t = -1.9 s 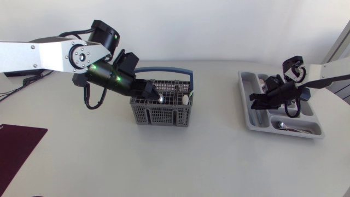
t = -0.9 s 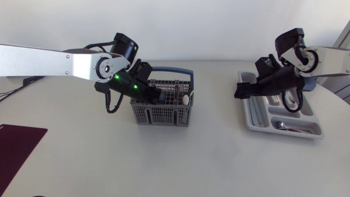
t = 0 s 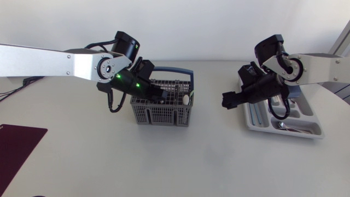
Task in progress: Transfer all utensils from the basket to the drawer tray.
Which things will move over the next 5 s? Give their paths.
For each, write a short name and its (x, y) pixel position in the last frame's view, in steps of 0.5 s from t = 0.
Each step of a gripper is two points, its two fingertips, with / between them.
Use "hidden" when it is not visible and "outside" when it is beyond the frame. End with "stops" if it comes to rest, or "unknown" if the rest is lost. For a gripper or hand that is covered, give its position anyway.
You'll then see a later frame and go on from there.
small metal spoon: (162, 106) (161, 96) (165, 93) (176, 104) (187, 121) (189, 125) (205, 123) (226, 119) (246, 114) (263, 119) (280, 123)
robot's left gripper: (164, 98)/(165, 98) (163, 89)/(163, 89) (154, 66)/(154, 66) (174, 92)/(174, 92) (187, 113)/(187, 113) (187, 115)/(188, 115) (187, 116)/(187, 116) (168, 76)/(173, 76) (159, 69)/(171, 73) (164, 84)/(177, 92) (165, 88)/(178, 98)
robot's right gripper: (222, 107)/(241, 102) (221, 108)/(241, 103) (218, 100)/(237, 94) (200, 114)/(215, 97) (186, 138)/(194, 119) (184, 134)/(186, 126) (183, 131)/(184, 130) (191, 138)/(191, 138) (241, 121)/(241, 121) (283, 118)/(283, 118) (297, 125)/(297, 125)

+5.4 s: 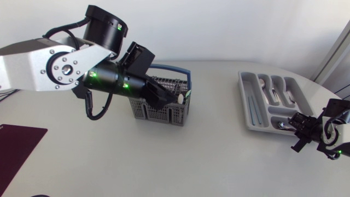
white plastic spoon: (180, 104) (180, 104) (180, 104) (180, 104) (180, 104) (180, 103) (185, 99) (210, 92) (235, 84) (288, 114) (297, 126)
robot's left gripper: (166, 90)/(178, 99) (164, 92)/(176, 102) (161, 98)/(172, 108) (158, 98)/(169, 109) (159, 97)/(170, 108) (158, 99)/(168, 110) (158, 100)/(168, 110) (158, 101)/(168, 111) (158, 101)/(169, 112) (159, 102)/(170, 114) (162, 104)/(173, 116)
robot's right gripper: (298, 129)/(300, 127) (289, 128)/(304, 113) (225, 117)/(241, 102) (190, 105)/(202, 98) (177, 98)/(186, 95) (179, 102)/(181, 101) (179, 96)/(179, 95) (186, 82)/(186, 82) (231, 67)/(232, 67) (284, 106)/(285, 106) (302, 117)/(303, 117)

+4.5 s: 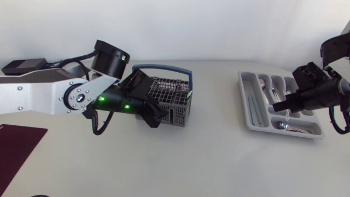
white plastic spoon: (288, 114) (297, 126) (299, 128) stops
robot's left gripper: (159, 102)/(170, 114) (162, 104)/(173, 116) (162, 104)/(173, 116) (162, 104)/(173, 116) (162, 102)/(173, 114) (181, 93)/(192, 105) (188, 89)/(197, 98) (190, 90)/(195, 95) (192, 90)/(193, 92) (192, 90)/(192, 90) (190, 84)/(191, 84)
robot's right gripper: (284, 106)/(285, 106) (302, 117)/(303, 117) (287, 124)/(299, 120) (257, 105)/(276, 98) (216, 103)/(234, 96) (215, 106)/(232, 99) (218, 109)/(235, 103) (215, 110)/(231, 103) (209, 112)/(223, 103) stops

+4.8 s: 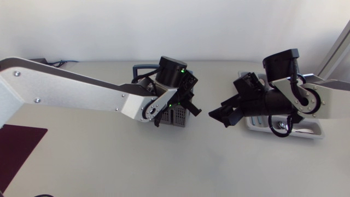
light green plastic spoon: hidden hidden (186, 84) (188, 89) (195, 103) (197, 108) (198, 110) (216, 111) (257, 111) (298, 111) (298, 118)
robot's left gripper: (191, 89)/(191, 89) (189, 74)/(189, 75) (186, 68)/(187, 68) (187, 71)/(187, 71) (193, 83)/(194, 83) (195, 87)/(195, 87) (195, 88)/(196, 89) (177, 69)/(193, 79) (141, 46)/(162, 53) (134, 58)/(153, 67) (129, 64)/(148, 73)
robot's right gripper: (208, 116)/(222, 106) (209, 112)/(223, 102) (210, 107)/(225, 96) (201, 112)/(214, 100) (193, 109)/(202, 99) (191, 110)/(195, 105) (193, 108)/(193, 108) (201, 119)/(201, 119) (254, 113)/(254, 113) (292, 114)/(292, 114) (301, 122)/(301, 122)

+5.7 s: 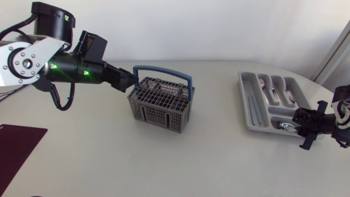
robot's left gripper: (121, 70)/(140, 79) (107, 75)/(125, 81) (114, 90)/(127, 95) (122, 95)/(128, 97) (132, 95)/(134, 96) (130, 100)/(132, 101) (129, 108)/(131, 110) (132, 110)/(133, 111) (128, 108)/(132, 110) (125, 106)/(131, 110) (123, 105)/(129, 109)
robot's right gripper: (295, 130)/(297, 125) (286, 118)/(298, 101) (228, 122)/(240, 107) (202, 113)/(204, 111) (198, 107)/(198, 107) (194, 106)/(194, 106) (193, 105)/(193, 105) (195, 105)/(195, 105) (195, 107)/(195, 107) (194, 108)/(194, 108) (201, 109)/(202, 108)

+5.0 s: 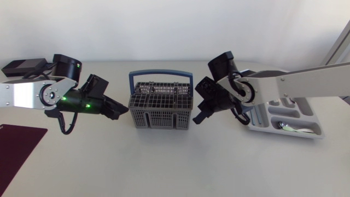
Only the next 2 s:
robot's left gripper: (123, 105)/(129, 109) (94, 93)/(110, 102) (58, 87)/(81, 97) (45, 92)/(73, 101) (42, 107)/(73, 113)
robot's right gripper: (201, 109)/(202, 108) (215, 109)/(231, 95) (248, 101)/(275, 87) (272, 105)/(306, 94) (277, 114)/(311, 109)

